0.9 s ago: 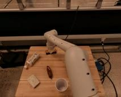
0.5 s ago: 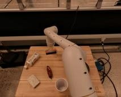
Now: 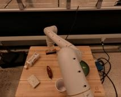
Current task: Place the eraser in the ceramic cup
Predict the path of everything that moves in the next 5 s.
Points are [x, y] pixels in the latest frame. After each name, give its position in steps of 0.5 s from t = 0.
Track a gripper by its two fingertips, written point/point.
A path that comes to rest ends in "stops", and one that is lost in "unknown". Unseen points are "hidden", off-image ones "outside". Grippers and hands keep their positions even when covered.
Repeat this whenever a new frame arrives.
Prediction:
black and orange eraser: [51, 52] [51, 52] [51, 52] [51, 52] [51, 52] [52, 50] [52, 51] [51, 53] [53, 56] [55, 60] [56, 63]
robot's right gripper: [54, 54]/[47, 47] [54, 55]/[47, 49] [55, 56]/[49, 49] [53, 55]/[50, 52] [52, 53]/[52, 52] [52, 51]/[52, 50] [52, 52]/[52, 52] [52, 53]/[51, 53] [54, 57]/[53, 57] [56, 60]/[55, 59] [58, 63]/[58, 63]

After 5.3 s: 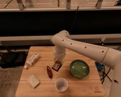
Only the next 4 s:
black and orange eraser: [57, 65] [58, 68] [60, 71] [61, 76] [61, 81] [61, 84] stops
robot's right gripper: [59, 65]/[58, 64] [59, 67]/[58, 67] [62, 70]/[61, 70] [62, 74]/[61, 74] [63, 79]/[62, 78] [65, 82]/[59, 80] [69, 83]/[54, 79] [70, 83]/[54, 80] [70, 83]/[54, 80]

